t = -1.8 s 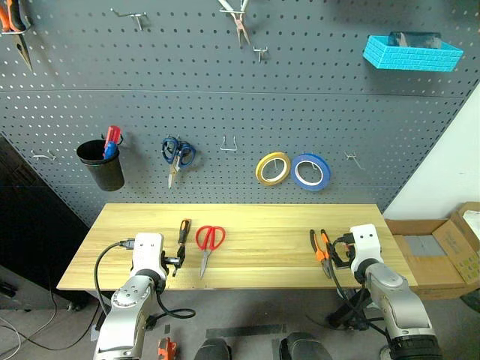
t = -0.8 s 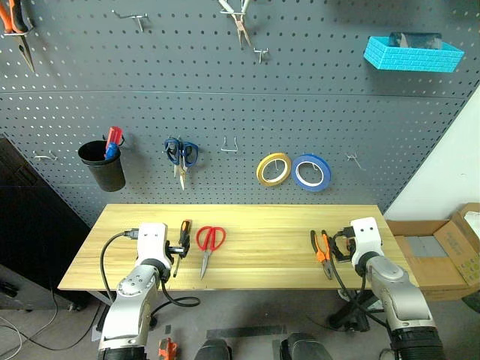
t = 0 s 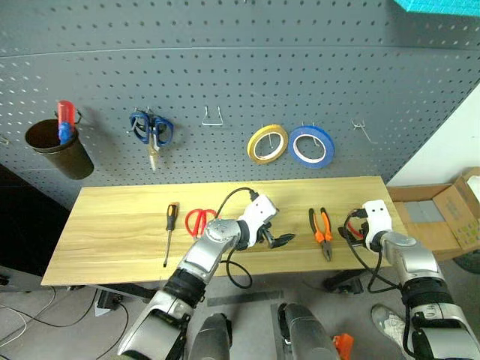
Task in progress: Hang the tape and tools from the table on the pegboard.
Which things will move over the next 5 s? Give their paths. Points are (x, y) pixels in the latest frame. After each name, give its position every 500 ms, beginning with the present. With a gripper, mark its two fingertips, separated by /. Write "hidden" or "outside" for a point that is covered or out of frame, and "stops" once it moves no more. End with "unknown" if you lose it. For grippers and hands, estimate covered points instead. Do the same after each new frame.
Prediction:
red tape roll: (363, 223) (363, 214) (364, 213) (366, 205) (366, 162) (352, 157) (345, 153) (345, 144) (352, 135) (355, 131) (355, 129)
orange and black pliers: (323, 233) (321, 223) (319, 222) (319, 226) (315, 235) (314, 237) (314, 237) (316, 233) (321, 228) (318, 225) (318, 223)
red-handled scissors: (199, 232) (193, 224) (193, 224) (196, 229) (198, 238) (197, 241) (197, 241) (198, 238) (200, 230) (198, 227) (197, 226)
black and orange screwdriver: (169, 230) (162, 223) (161, 223) (165, 228) (171, 237) (169, 241) (170, 241) (169, 237) (170, 229) (168, 226) (167, 224)
left gripper: (265, 209)/(295, 236) (290, 202)/(314, 230) (289, 198)/(313, 225) (274, 198)/(295, 223) (284, 175)/(308, 197) (282, 172)/(306, 193) (274, 179)/(298, 200) (264, 200)/(287, 222) (255, 224)/(277, 246) (251, 225)/(274, 245) (250, 223)/(274, 243)
right gripper: (338, 228)/(379, 224) (342, 216)/(379, 216) (359, 217)/(371, 217) (354, 216)/(362, 213) (349, 177)/(356, 173) (340, 170)/(349, 166) (332, 191)/(355, 180) (320, 209)/(352, 199) (310, 212)/(340, 210) (308, 217)/(331, 215) (309, 216)/(328, 215)

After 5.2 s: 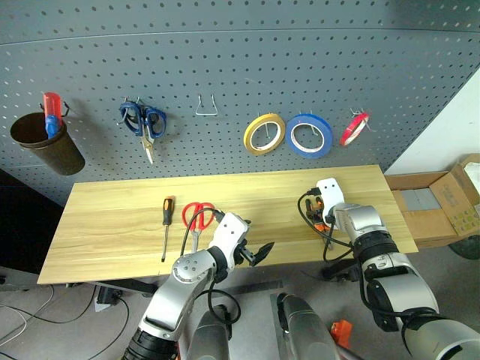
red tape roll: (355, 129) (355, 130) (364, 139) (374, 147) (384, 147) (388, 145) (391, 143) stops
orange and black pliers: (319, 222) (271, 201) (253, 136) (235, 71) (239, 57) (249, 58) (259, 58) (256, 57) (253, 56) (251, 52) (250, 49)
red-handled scissors: (197, 226) (198, 226) (204, 225) (211, 225) (213, 222) (214, 220) stops
black and orange screwdriver: (167, 224) (168, 224) (176, 224) (183, 223) (186, 220) (186, 217) (187, 214) (186, 214) stops
left gripper: (251, 221)/(275, 242) (224, 220)/(252, 237) (212, 185)/(246, 197) (199, 150)/(239, 157) (198, 146)/(239, 153) (197, 150)/(238, 156) (195, 154)/(236, 160) (187, 158)/(229, 163) (178, 165)/(221, 169) (172, 172)/(215, 175) (163, 152)/(201, 160)
right gripper: (311, 215)/(328, 214) (254, 199)/(275, 185) (235, 132)/(260, 122) (215, 64)/(245, 58) (219, 47)/(251, 44) (231, 44)/(264, 42) (242, 40)/(277, 40) (239, 40)/(274, 39) (234, 39)/(271, 38) (231, 35)/(269, 34) (231, 32)/(269, 31)

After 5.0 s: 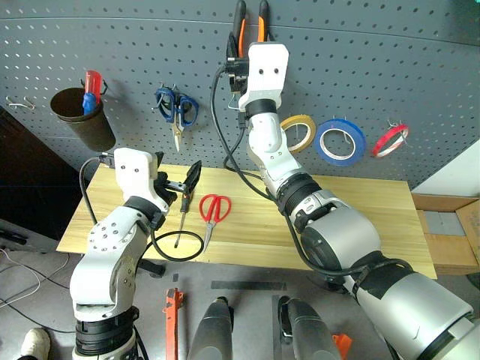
red tape roll: (390, 141) (388, 140) (389, 140) (390, 140) (387, 140) (386, 140) (384, 140) (370, 136) (366, 136) stops
orange and black pliers: (250, 49) (249, 53) (243, 67) (237, 80) (235, 84) (237, 84) (233, 95) (222, 97) stops
red-handled scissors: (212, 218) (212, 218) (212, 218) (212, 218) (211, 218) (211, 218) (210, 219) (205, 220) (202, 220) stops
black and orange screwdriver: (183, 213) (183, 213) (183, 213) (182, 213) (182, 213) (181, 213) (180, 215) (175, 218) stops
left gripper: (163, 152)/(201, 160) (169, 149)/(206, 157) (161, 149)/(199, 156) (153, 149)/(191, 156) (154, 148)/(192, 155) (162, 141)/(198, 147) (170, 157)/(207, 163) (180, 210)/(217, 214) (179, 235)/(216, 240) (179, 232)/(212, 236) (177, 232)/(208, 236)
right gripper: (231, 32)/(269, 31) (230, 37)/(268, 36) (223, 54)/(260, 51) (215, 72)/(253, 65) (208, 83)/(250, 72) (205, 83)/(250, 67) (233, 150)/(263, 123) (256, 218)/(272, 184) (253, 252)/(259, 211) (258, 244)/(265, 207) (257, 240)/(264, 204)

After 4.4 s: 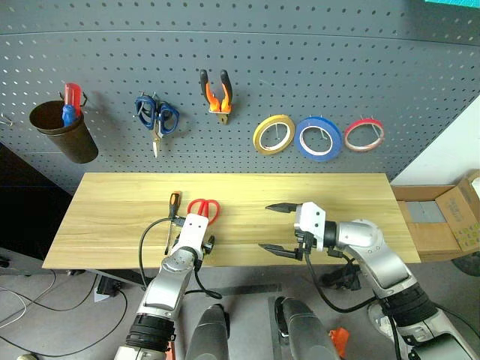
red tape roll: (364, 135) (365, 135) (367, 136) (367, 136) (365, 135) (364, 135) (364, 140) (361, 153) (360, 161) (359, 161) (357, 157)
orange and black pliers: (217, 97) (218, 97) (219, 97) (219, 97) (218, 97) (218, 97) (223, 102) (231, 117) (235, 125) (233, 126) (229, 123)
red-handled scissors: (202, 220) (201, 220) (201, 220) (199, 220) (195, 219) (192, 217) (187, 207) (161, 164) (163, 148) (175, 153) (174, 150)
black and orange screwdriver: (172, 218) (172, 218) (172, 218) (172, 218) (172, 218) (172, 218) (174, 220) (180, 226) (183, 231) stops
left gripper: (180, 232)/(213, 236) (177, 232)/(209, 236) (174, 232)/(205, 236) (174, 231)/(203, 235) (179, 230)/(197, 233) (183, 228)/(192, 230) (180, 215)/(187, 216) (157, 179)/(164, 180) (160, 168)/(167, 169) (162, 175)/(184, 176) (151, 194)/(188, 195)
right gripper: (258, 245)/(265, 208) (257, 241)/(264, 205) (256, 237)/(264, 201) (256, 234)/(264, 199) (256, 233)/(265, 198) (258, 231)/(266, 196) (255, 221)/(268, 186) (246, 200)/(263, 164) (245, 189)/(265, 154) (249, 188)/(269, 153) (244, 199)/(264, 164)

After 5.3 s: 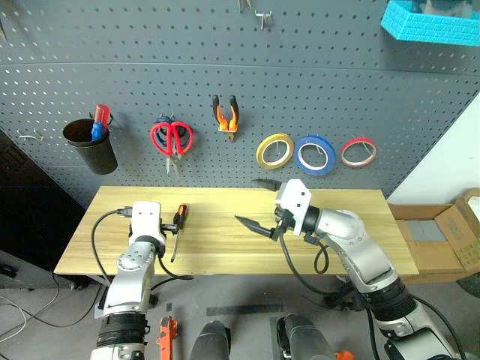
red tape roll: (359, 152) (362, 137) (365, 128) (366, 128) (368, 135) (369, 149) (368, 156) (365, 154) (371, 146) (379, 136) (385, 130)
orange and black pliers: (227, 118) (218, 100) (212, 89) (212, 88) (220, 94) (232, 107) (237, 115) (235, 114) (232, 103) (230, 90) (229, 82)
red-handled scissors: (172, 146) (153, 132) (141, 125) (142, 125) (153, 126) (168, 134) (178, 139) (177, 138) (170, 130) (163, 119) (161, 114)
black and orange screwdriver: (179, 228) (171, 220) (166, 215) (161, 211) (126, 184) (81, 108) (70, 77) (50, 57) (46, 53) (51, 59) (52, 73)
left gripper: (143, 208)/(184, 209) (149, 203)/(184, 204) (156, 200)/(180, 201) (159, 197)/(168, 198) (125, 170)/(136, 171) (75, 90)/(87, 91) (62, 58)/(73, 58) (39, 37)/(52, 37) (35, 34)/(49, 34) (40, 40)/(53, 40) (42, 56)/(57, 56)
right gripper: (234, 216)/(251, 181) (230, 221)/(246, 186) (228, 223)/(242, 188) (227, 219)/(242, 184) (221, 195)/(242, 158) (186, 147)/(216, 107) (165, 137)/(197, 97) (170, 143)/(200, 105) (172, 141)/(201, 104) (173, 140)/(202, 105) (178, 146)/(206, 113)

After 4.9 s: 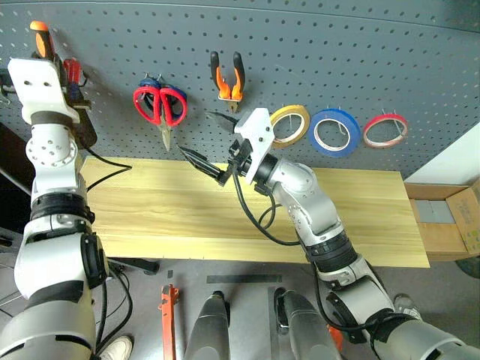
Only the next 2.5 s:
red tape roll: (385, 130) (383, 130) (382, 131) (382, 136) (372, 152) (352, 157)
orange and black pliers: (229, 82) (228, 82) (227, 82) (232, 88) (238, 109) (226, 125)
red-handled scissors: (161, 114) (158, 114) (157, 114) (166, 117) (178, 134) (169, 150)
black and orange screwdriver: (53, 70) (52, 86) (52, 97) (62, 97) (89, 113) (89, 135)
left gripper: (43, 52)/(57, 53) (39, 71)/(56, 69) (36, 85)/(60, 82) (59, 97)/(99, 99) (156, 160)/(200, 158) (185, 204)/(224, 205)
right gripper: (177, 146)/(205, 112) (182, 150)/(210, 116) (187, 152)/(215, 118) (205, 154)/(233, 120) (258, 184)/(287, 161) (286, 193)/(322, 187)

